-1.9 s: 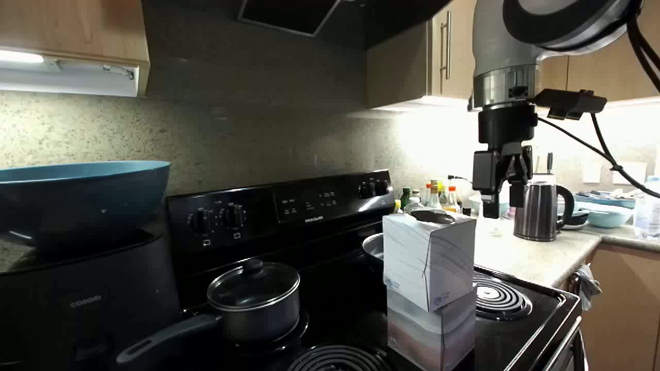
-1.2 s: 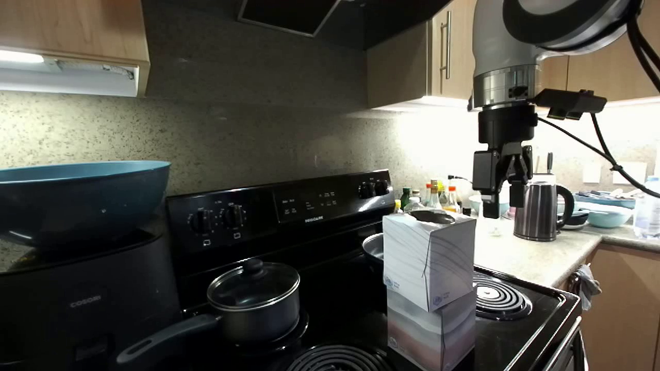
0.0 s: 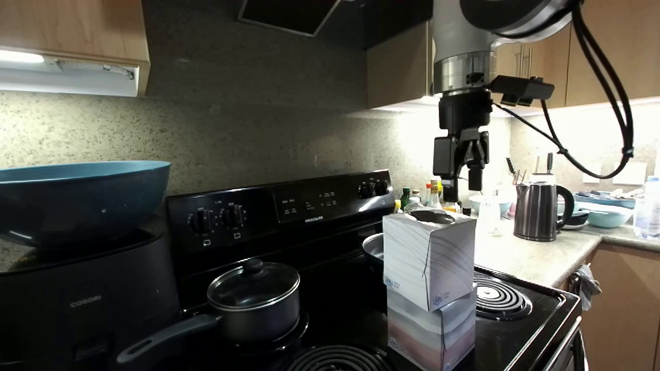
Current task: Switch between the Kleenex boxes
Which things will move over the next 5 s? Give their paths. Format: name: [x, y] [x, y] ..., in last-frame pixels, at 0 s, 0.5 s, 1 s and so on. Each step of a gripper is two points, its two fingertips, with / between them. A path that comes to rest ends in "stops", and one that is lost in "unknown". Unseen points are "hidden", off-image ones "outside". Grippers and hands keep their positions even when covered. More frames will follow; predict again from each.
white tissue box with line pattern: [429, 258] [429, 257] [431, 256] [429, 253] [409, 247] [388, 236] [385, 242] [390, 269] [393, 290] [400, 299] [400, 300]
blue and pink striped tissue box: [432, 321] [432, 321] [432, 321] [432, 321] [432, 321] [432, 321] [432, 321] [444, 323] [452, 328] stops
gripper: [472, 192]/[448, 202] [457, 198]/[433, 209] [459, 211]/[438, 218] [449, 214]/[441, 216] [423, 210]/[421, 211] [399, 201]/[397, 202] [392, 205]/[390, 205] [402, 234]/[400, 235] [404, 254]/[402, 255] [410, 256]/[400, 261] [417, 239]/[393, 251]

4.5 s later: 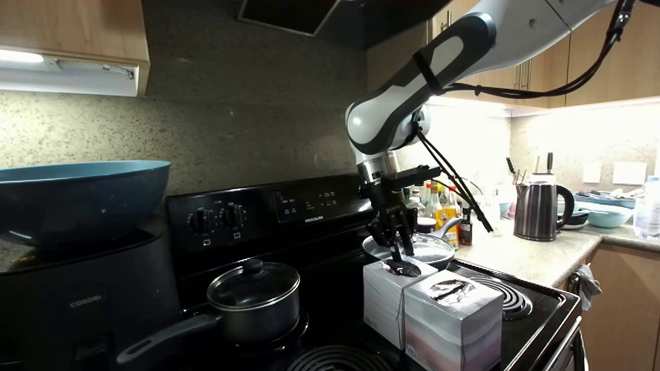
gripper: [410, 256]/[399, 261] [418, 236]/[392, 248] [438, 190]/[405, 202] [447, 188]/[414, 201] [449, 266]/[410, 278] [457, 327]/[410, 334] [457, 322]/[408, 327] [466, 308]/[416, 316] [465, 289]/[419, 302] [460, 289]/[418, 303] [453, 307]/[432, 314]

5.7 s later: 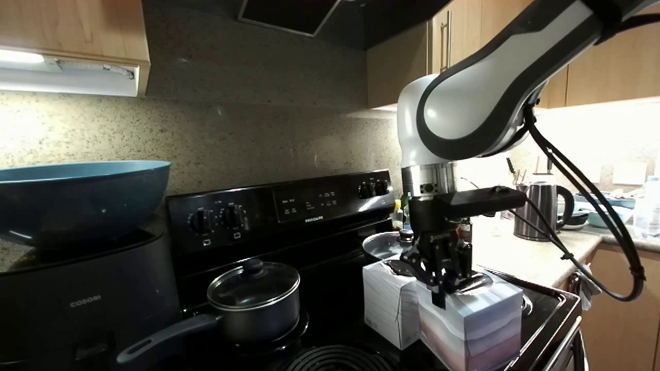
blue and pink striped tissue box: [469, 323] [478, 283] [478, 253] [458, 220] [421, 210] [398, 240] [390, 240] [391, 236] [398, 238] [400, 240] [403, 239]
gripper: [443, 304]/[441, 305] [461, 274]/[459, 275] [453, 232]/[451, 233] [438, 205]/[436, 206] [399, 197]/[397, 198] [378, 226]/[376, 227] [369, 225]/[367, 226] [371, 218]/[369, 218] [377, 221]/[375, 222] [381, 223]/[372, 224] [390, 218]/[363, 221]

